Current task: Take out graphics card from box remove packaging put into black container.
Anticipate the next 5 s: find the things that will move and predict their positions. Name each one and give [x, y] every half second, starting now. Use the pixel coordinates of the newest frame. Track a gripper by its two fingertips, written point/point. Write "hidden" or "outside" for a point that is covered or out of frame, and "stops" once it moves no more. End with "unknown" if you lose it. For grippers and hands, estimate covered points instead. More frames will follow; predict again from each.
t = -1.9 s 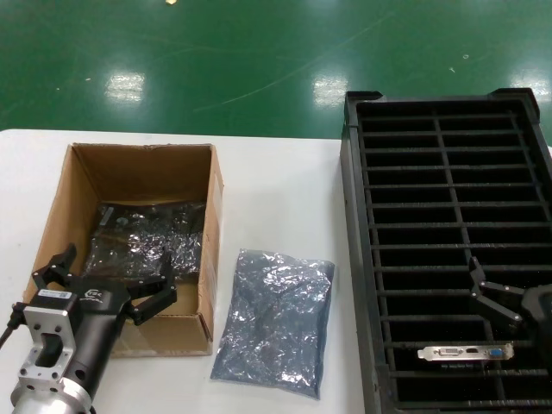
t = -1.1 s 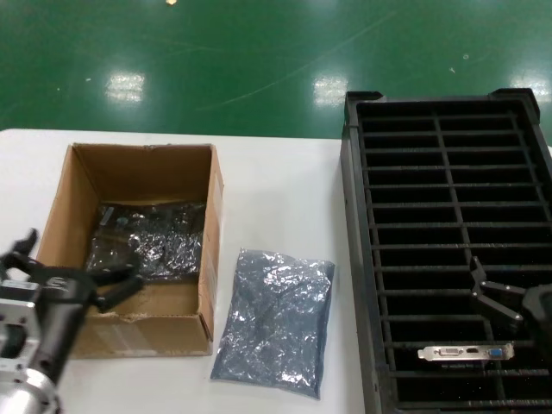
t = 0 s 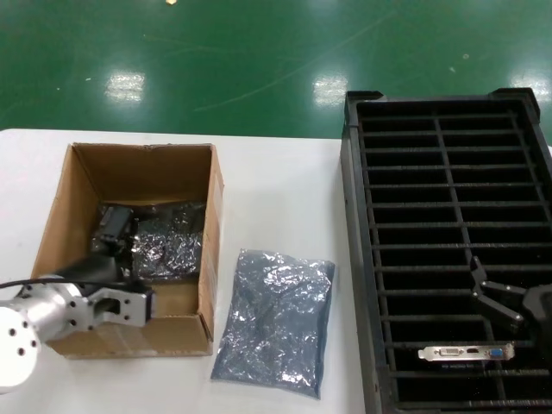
graphics card: [141, 241] [141, 241] [142, 238] [145, 230] [146, 226] [142, 225] [123, 184] [108, 181] [140, 223] [169, 254] [168, 253]
translucent anti-static bag: [150, 241] [150, 241] [151, 238] [153, 230] [153, 226] [151, 224] [138, 183] [126, 184] [160, 228] [191, 261] [190, 262]
robot's left gripper: [147, 218]/[147, 291] [146, 226]/[141, 289] [147, 226]/[144, 266] [141, 223]/[140, 242] [138, 226]/[137, 232] [129, 205]/[129, 209] [97, 159]/[98, 163] [81, 142]/[82, 147] [143, 198]/[144, 202] [171, 227]/[172, 232] [171, 227]/[172, 232]
robot's right gripper: [479, 260]/outside [479, 260]/outside [479, 260]/outside [479, 260]/outside [479, 260]/outside [479, 260]/outside [479, 260]/outside [479, 260]/outside [479, 260]/outside [478, 259]/outside [391, 245]/[479, 225]

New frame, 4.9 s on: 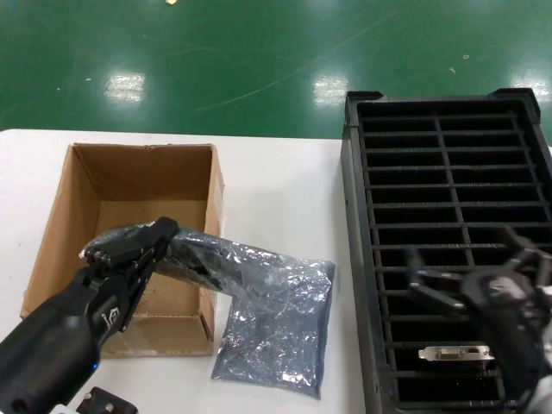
robot's right gripper: [416, 248]/[505, 232] [330, 261]/[404, 228] [291, 314]/[344, 274] [291, 285]/[316, 264] [300, 291]/[307, 284] [266, 293]/[269, 289] [243, 282]/[247, 278] [225, 287]/[234, 276] [215, 282]/[237, 260] [234, 249]/[245, 240] [239, 255]/[243, 252]

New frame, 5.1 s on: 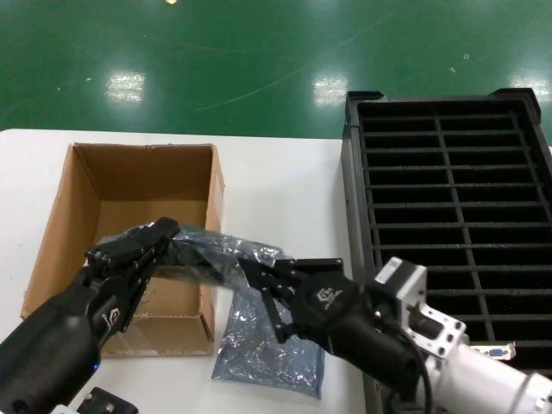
graphics card: [171, 256] [170, 254] [169, 252] [168, 251] [168, 251] [168, 249] [171, 247] [183, 250] [179, 254] stops
translucent anti-static bag: [191, 258] [189, 259] [187, 259] [186, 261] [185, 261] [185, 257] [190, 255] [204, 263] [197, 267] stops
robot's right gripper: [243, 258]/[247, 255] [258, 265]/[261, 261] [245, 272]/[249, 267] [229, 268]/[243, 255] [200, 281]/[232, 250] [204, 271]/[233, 246] [222, 261]/[233, 252] [244, 268]/[252, 260] [237, 284]/[245, 275] [229, 280]/[237, 269] [223, 276]/[238, 258]

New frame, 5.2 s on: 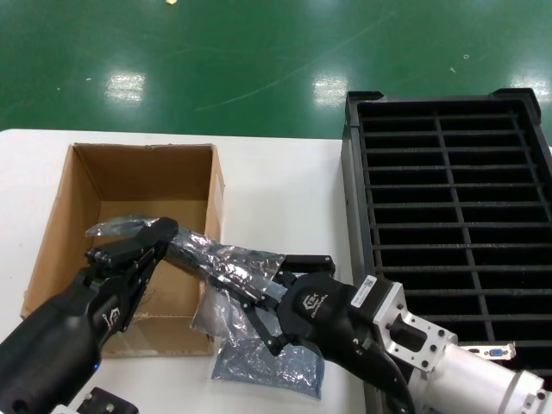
graphics card: [176, 251] [179, 256] [180, 258] [179, 258] [175, 250] [194, 253] [218, 259] [264, 259] [395, 237] [430, 235] [405, 274]
translucent anti-static bag: [193, 265] [195, 265] [191, 259] [186, 256] [183, 253] [188, 253] [195, 254] [205, 248] [223, 216] [217, 229] [218, 228]
robot's right gripper: [225, 272]/[237, 256] [233, 273]/[241, 263] [225, 279]/[233, 268] [210, 279]/[217, 268] [207, 262]/[214, 250] [211, 250]/[219, 239] [233, 258]/[241, 246] [302, 267]/[310, 255] [448, 237]/[458, 227] [484, 237]/[493, 228] [452, 256]/[459, 245]

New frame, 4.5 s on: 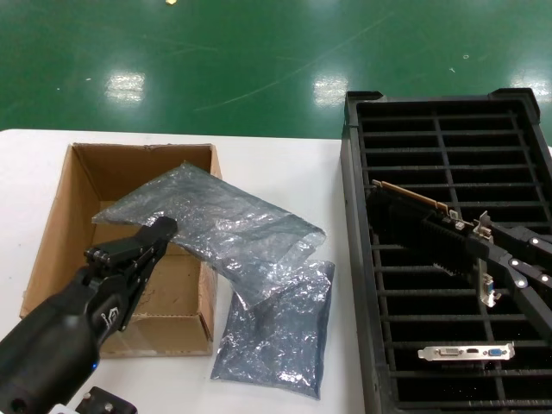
graphics card: [430, 235] [405, 274] [391, 305] [422, 305] [435, 329] [450, 345] [466, 358] [483, 372] [474, 378] [464, 386] [458, 386]
robot's right gripper: [484, 237]/[493, 228] [452, 256]/[459, 245] [433, 302]/[437, 288] [457, 295]/[459, 282] [468, 314]/[469, 301] [492, 365]/[492, 350] [505, 360]/[505, 346] [505, 356]/[505, 342] [489, 366]/[488, 352] [474, 377]/[471, 347] [453, 276]/[481, 216]

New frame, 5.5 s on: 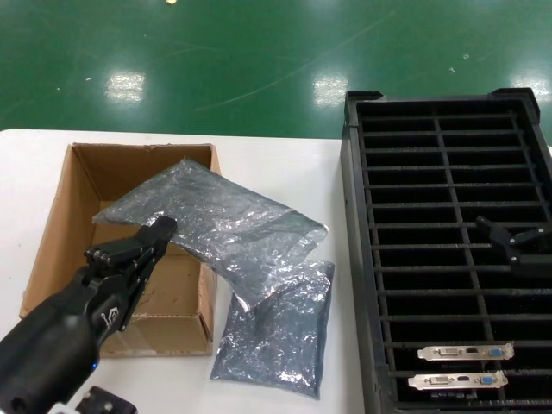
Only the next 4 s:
translucent anti-static bag: [218, 228] [289, 216] [282, 225] [275, 234] [273, 243] [284, 250] stops
robot's left gripper: [174, 227]/[175, 232] [218, 242]/[221, 247] [247, 296]/[252, 300] [218, 200]/[235, 212] [134, 81]/[189, 129] [82, 72]/[171, 136] [75, 113]/[179, 172] [75, 155]/[178, 198] [75, 196]/[174, 224]
robot's right gripper: [486, 212]/outside [486, 218]/outside [486, 219]/outside [486, 219]/outside [486, 219]/outside [477, 213]/outside [470, 206]/outside [471, 208]/outside [477, 222]/outside

